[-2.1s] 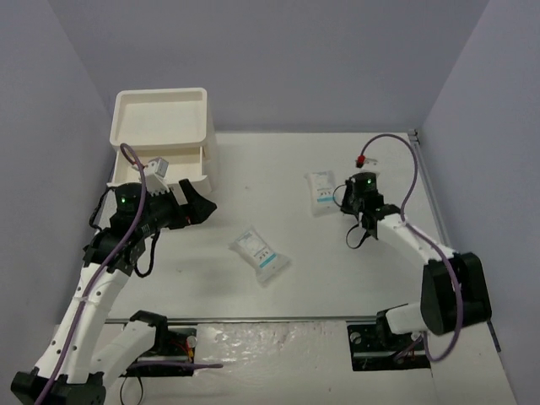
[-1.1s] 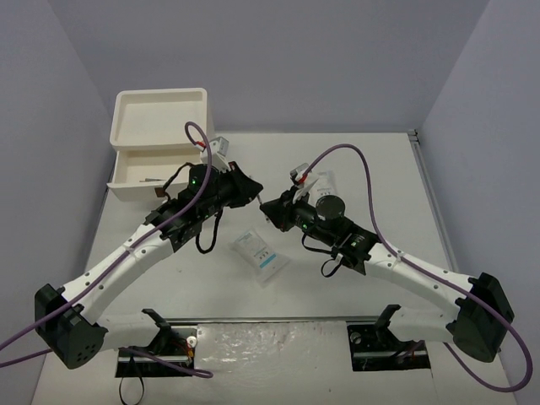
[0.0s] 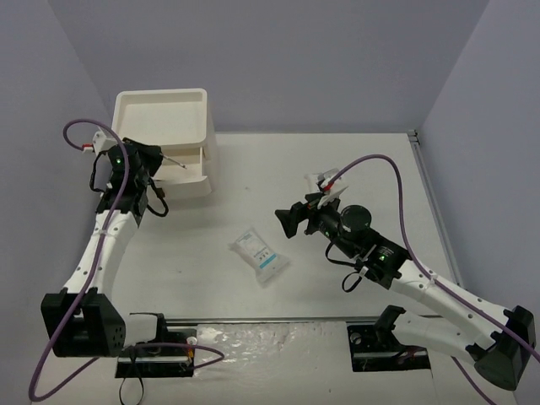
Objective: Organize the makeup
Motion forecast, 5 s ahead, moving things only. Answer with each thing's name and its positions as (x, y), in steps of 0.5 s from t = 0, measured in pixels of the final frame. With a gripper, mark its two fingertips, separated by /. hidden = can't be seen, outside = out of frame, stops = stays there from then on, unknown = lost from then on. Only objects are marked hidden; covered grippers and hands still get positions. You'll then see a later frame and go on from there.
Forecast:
thin makeup brush: (170, 159) (180, 168) (176, 169) (161, 173) (160, 172) (157, 168) hidden hidden hidden hidden hidden
cream drawer with brown handle: (159, 172) (159, 172) (159, 172) (159, 172) (160, 170) (161, 162) (163, 149) (164, 144) stops
robot's left gripper: (156, 150)/(158, 146) (136, 156)/(154, 138) (143, 201)/(165, 195) (150, 200)/(170, 196) (161, 194)/(164, 194) (162, 183)/(165, 183) (165, 168)/(167, 167) (164, 160)/(168, 160) (154, 156)/(182, 152) (212, 222)/(242, 218) (233, 251)/(261, 243)
robot's right gripper: (277, 209)/(306, 194) (280, 213)/(309, 197) (283, 219)/(312, 203) (286, 222)/(314, 206) (288, 222)/(316, 206) (288, 222)/(317, 207) (288, 222)/(317, 207) (287, 223)/(315, 208) (288, 224)/(316, 208) (292, 223)/(320, 208) (298, 226)/(327, 211)

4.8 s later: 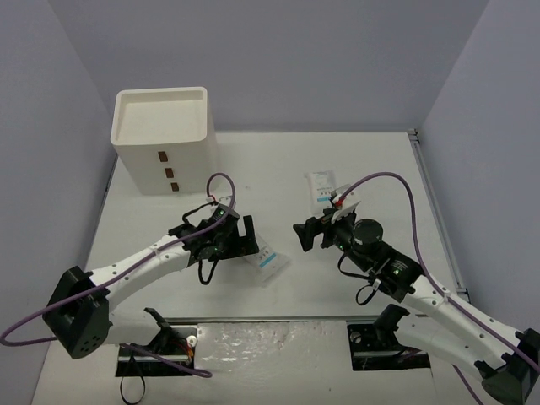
white packet with blue stripe: (259, 255) (252, 240) (245, 225) (233, 204) (189, 136) (168, 110) (146, 115) (139, 117) stops
white packet with blue stripe: (322, 192) (322, 192) (322, 192) (322, 192) (322, 192) (322, 192) (322, 192) (322, 192) (322, 192) (321, 192) (304, 195)
robot's left gripper: (226, 253)/(256, 247) (240, 252)/(260, 246) (242, 247)/(244, 247) (222, 202)/(224, 201) (172, 124)/(175, 124) (157, 100)/(159, 101) (124, 104)/(128, 104) (121, 112)/(150, 108) (186, 171)/(215, 174) (192, 219)/(219, 220) (213, 215)/(238, 214)
robot's right gripper: (295, 225)/(323, 210) (298, 226)/(327, 211) (298, 227)/(327, 213) (298, 227)/(327, 213) (298, 227)/(327, 213) (296, 230)/(325, 216) (294, 231)/(322, 218) (310, 206)/(342, 201) (328, 195)/(356, 197) (318, 200)/(339, 199) (306, 199)/(308, 199)

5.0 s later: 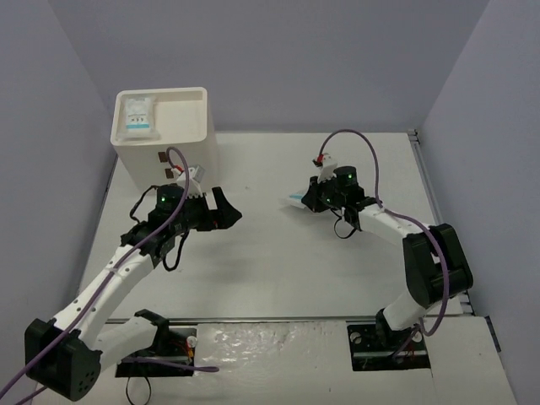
white packet with blue stripe: (304, 195) (284, 201) (271, 206) (265, 210) (259, 207) (255, 199) (229, 170) (202, 140) (179, 114) stops
robot's left gripper: (215, 215)/(240, 213) (229, 214)/(251, 208) (240, 208)/(258, 199) (251, 216)/(266, 204) (261, 205)/(262, 203) (248, 196)/(249, 196) (204, 135)/(206, 135) (163, 105)/(165, 105) (171, 113)/(177, 114) (140, 102)/(170, 103) (90, 175)/(135, 170)
robot's right gripper: (303, 199)/(305, 199) (282, 206)/(283, 205) (277, 216)/(278, 215) (273, 214)/(274, 212) (271, 214)/(272, 213) (271, 226)/(278, 204) (280, 215)/(298, 192) (286, 214)/(306, 191) (286, 214)/(307, 191) (294, 207)/(319, 187) (338, 185)/(375, 179)

